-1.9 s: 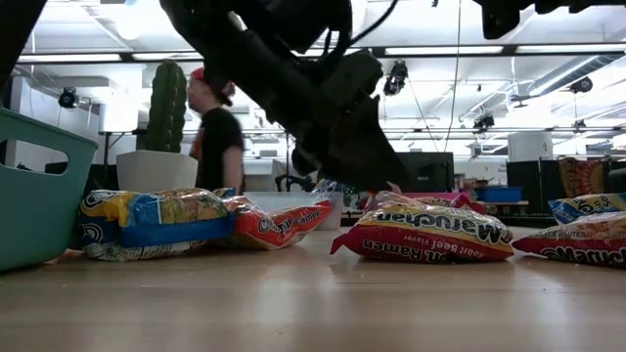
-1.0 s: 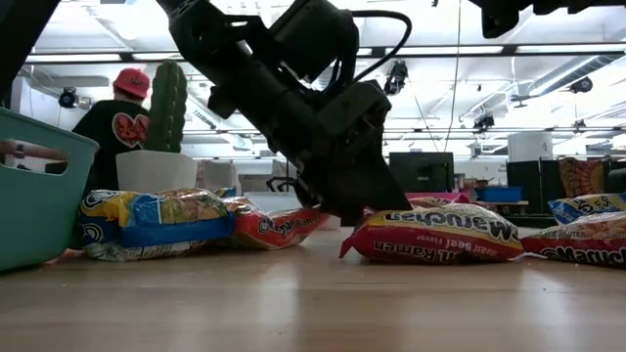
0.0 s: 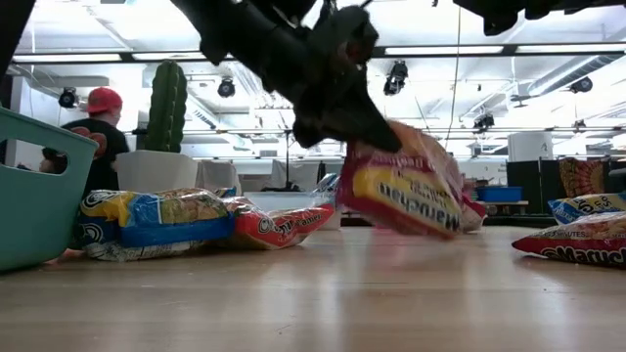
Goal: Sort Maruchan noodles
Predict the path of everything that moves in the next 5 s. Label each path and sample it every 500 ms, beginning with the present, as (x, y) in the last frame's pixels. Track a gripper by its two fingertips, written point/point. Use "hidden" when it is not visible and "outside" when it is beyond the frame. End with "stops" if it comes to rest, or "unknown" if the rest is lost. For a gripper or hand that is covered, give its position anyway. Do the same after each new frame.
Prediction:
red and yellow roast beef ramen packet: (403, 179) (331, 49) (109, 37) (5, 73) hidden hidden hidden hidden hidden hidden hidden
robot's left gripper: (395, 139)/(395, 139) (328, 13)/(328, 13) outside outside outside outside outside outside (189, 56)/(185, 50) (172, 144)/(168, 146) (219, 74)/(218, 75)
robot's right gripper: outside/(452, 5) outside outside/(450, 0) outside/(450, 2) outside/(450, 3) outside/(450, 3) outside/(450, 3) outside/(450, 4) outside/(448, 8) (422, 67)/(423, 82) (382, 79)/(388, 87)

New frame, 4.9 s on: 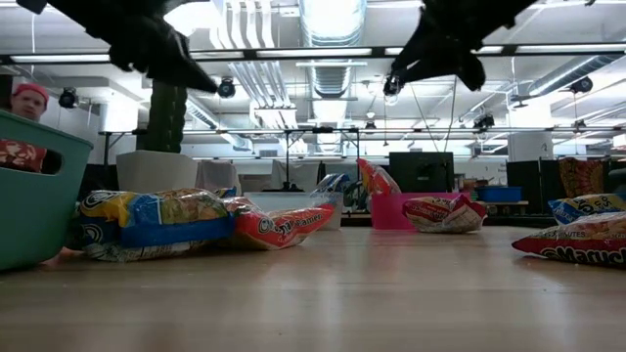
blue and yellow ramen packet: (201, 212) (201, 212) (201, 212) (201, 212) (201, 212) (201, 211) (210, 189) (250, 167) (317, 192) (349, 205) (351, 207)
robot's left gripper: (216, 89)/(215, 90) (206, 69)/(207, 72) (199, 61)/(200, 64) (197, 65)/(198, 68) (197, 65)/(198, 68) (197, 65)/(198, 69) (197, 64)/(198, 68) (212, 42)/(211, 43) (221, 34)/(220, 35) stops
robot's right gripper: (392, 78)/(398, 87) (329, 104)/(344, 116) (253, 137)/(276, 139) (202, 188)/(214, 176) (187, 205)/(202, 199) (196, 218)/(203, 215) (198, 183)/(198, 183) (276, 123)/(276, 123) (335, 178)/(335, 178) (343, 209)/(346, 209) (318, 147)/(324, 151)

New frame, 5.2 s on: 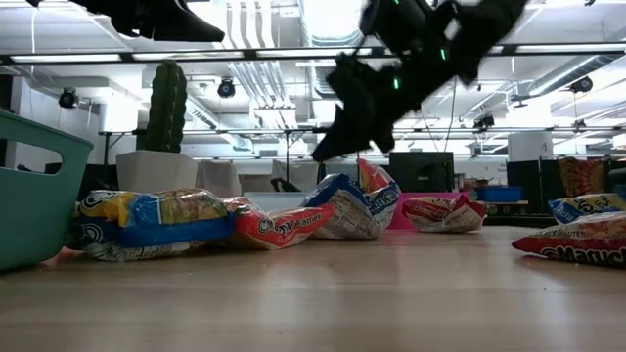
blue and yellow ramen packet: (351, 207) (354, 213) (358, 218) (359, 220) stops
robot's left gripper: (223, 37)/(222, 38) (223, 38)/(222, 39) (223, 38)/(222, 39) (224, 39)/(222, 40) (224, 39)/(222, 40) (223, 40)/(222, 41) (223, 41)/(221, 42) (223, 41)/(221, 43) (223, 41)/(221, 43) (223, 41)/(221, 43) (236, 43)/(234, 45)
robot's right gripper: (313, 165)/(314, 165) (319, 225)/(319, 225) (322, 209)/(322, 209) (326, 221)/(326, 221) (329, 202)/(329, 202) (321, 210)/(321, 210) (323, 231)/(323, 231) (335, 206)/(335, 206) (333, 207)/(333, 207) (340, 222)/(340, 222) (408, 198)/(408, 198)

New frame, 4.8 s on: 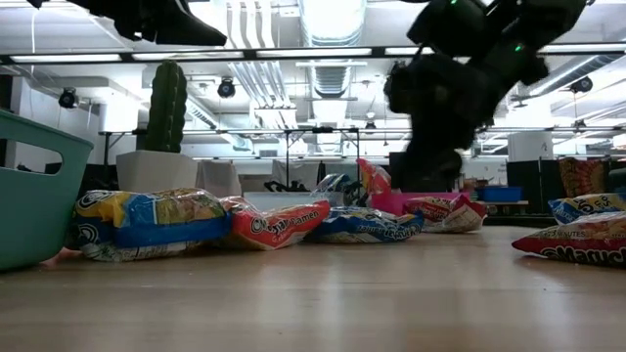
blue and yellow ramen packet: (364, 224) (357, 224) (356, 224) (356, 224) (355, 223) (349, 221) (349, 215) (344, 185) (329, 142) (306, 137) (286, 170)
robot's left gripper: (226, 41)/(225, 42) (253, 54)/(252, 56) (304, 100)/(303, 102) (330, 185)/(329, 189) (325, 218)/(324, 222) (326, 222)/(325, 226) (327, 221)/(326, 225) (293, 139)/(291, 141) (233, 37)/(231, 35) (203, 19)/(201, 17) (203, 18)/(201, 15)
robot's right gripper: (390, 194)/(390, 195) (413, 240)/(413, 240) (416, 210)/(416, 210) (434, 205)/(439, 209) (396, 217)/(427, 243) (351, 209)/(380, 243) (360, 217)/(366, 225) (357, 179)/(357, 180) (329, 125)/(329, 125) (313, 118)/(314, 118) (284, 161)/(285, 161)

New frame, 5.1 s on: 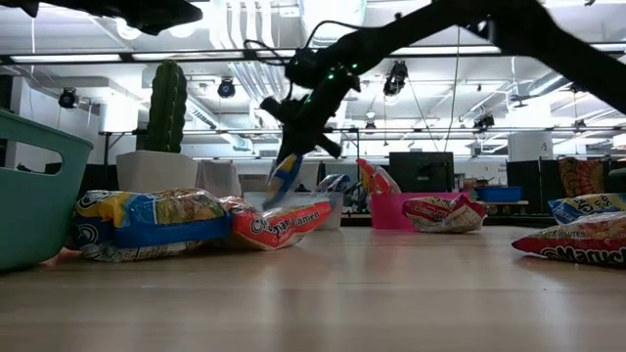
blue and yellow ramen packet: (283, 181) (282, 195) (295, 191) (282, 191) (267, 189) (268, 193) (279, 194) (267, 194) stops
robot's left gripper: (203, 18)/(201, 15) (203, 17)/(201, 15) (204, 18)/(202, 16) (212, 23)/(210, 22) (212, 23)/(210, 21) (212, 23)/(210, 21) (212, 25)/(210, 23) (212, 25)/(210, 23) (211, 28)/(209, 26) (217, 44)/(215, 42) (211, 92)/(208, 91)
robot's right gripper: (281, 167)/(281, 167) (276, 184)/(276, 184) (291, 182)/(291, 182) (275, 180)/(276, 180) (252, 168)/(258, 172) (255, 169)/(260, 171) (311, 176)/(311, 176) (276, 186)/(276, 186) (290, 180)/(290, 180) (288, 159)/(288, 159) (280, 167)/(280, 167)

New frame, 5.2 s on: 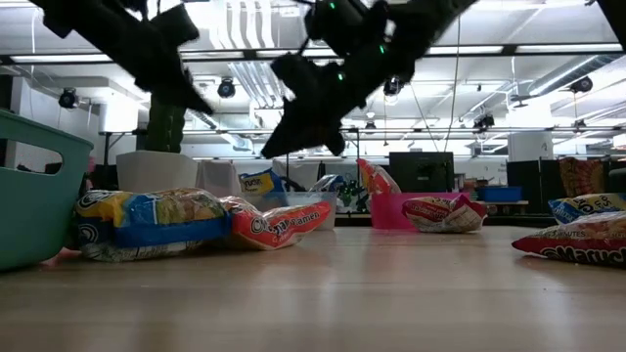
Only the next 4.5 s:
orange ramen packet: hidden hidden hidden (225, 216) (227, 209) (234, 196) (287, 160) (375, 137) (419, 152) (416, 173)
robot's left gripper: (211, 114)/(209, 112) (178, 204)/(176, 205) (202, 233)/(200, 234) (203, 233)/(202, 234) (205, 233)/(203, 234) (202, 204)/(201, 204) (209, 126)/(208, 123) (215, 87)/(214, 82) (220, 81)/(219, 76) (226, 84)/(225, 79)
robot's right gripper: (265, 161)/(265, 161) (286, 189)/(293, 194) (277, 194)/(299, 211) (235, 212)/(258, 236) (223, 206)/(236, 225) (235, 202)/(236, 204) (282, 147)/(283, 148) (370, 115)/(370, 115) (420, 139)/(420, 139) (415, 165)/(415, 165)

